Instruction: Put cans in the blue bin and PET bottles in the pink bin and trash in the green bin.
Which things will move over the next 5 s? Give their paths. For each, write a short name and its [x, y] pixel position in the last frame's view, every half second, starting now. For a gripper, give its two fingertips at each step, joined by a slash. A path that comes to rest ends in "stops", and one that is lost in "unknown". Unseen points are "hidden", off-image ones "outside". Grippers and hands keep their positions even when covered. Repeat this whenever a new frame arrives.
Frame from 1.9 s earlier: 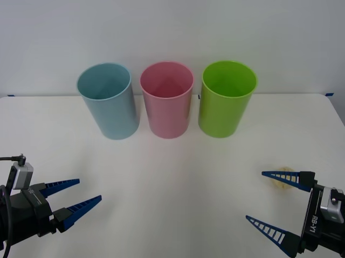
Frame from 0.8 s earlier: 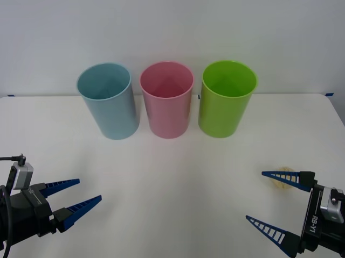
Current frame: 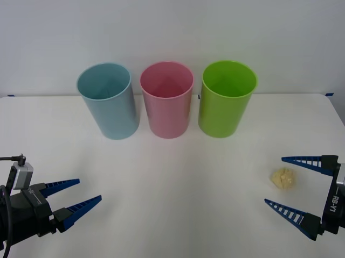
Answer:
robot's right gripper: [268, 199]/[284, 161] [279, 187]/[301, 153] [296, 178]/[325, 151] [302, 180]/[330, 154] [296, 182]/[322, 158] [290, 183]/[313, 161] [283, 186]/[305, 165] [277, 186]/[298, 167] [273, 187]/[292, 168] [269, 188]/[289, 169] [268, 186]/[285, 171]

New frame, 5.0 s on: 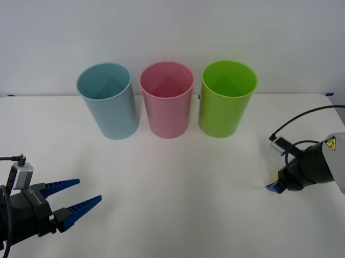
crumpled yellow paper ball: [285, 178] [285, 178] [279, 177] [276, 171] [280, 158] [291, 134] [292, 93] [267, 60] [241, 49] [227, 52] [227, 61]
robot's right gripper: [268, 186]/[285, 171] [277, 177]/[280, 175] [274, 173]/[276, 171] [260, 171]/[262, 169] [261, 156]/[263, 154] [283, 126]/[284, 123] [283, 80]/[285, 78] [258, 48]/[261, 47] [230, 40]/[233, 39] [220, 48]/[223, 48] [220, 56]/[223, 55]

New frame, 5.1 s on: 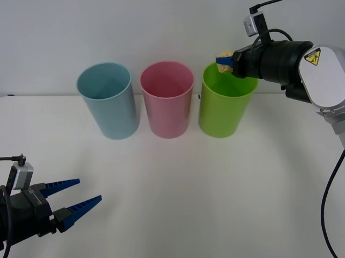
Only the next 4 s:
crumpled yellow paper ball: [227, 62] [228, 65] [226, 100] hidden hidden hidden hidden hidden hidden
robot's right gripper: [221, 56]/[223, 55] [220, 61]/[226, 58] [210, 65]/[236, 53] [212, 52]/[239, 39] [229, 52]/[256, 36] [246, 98]/[274, 75] [264, 149]/[292, 120] [279, 186]/[303, 152] [279, 203]/[301, 168]

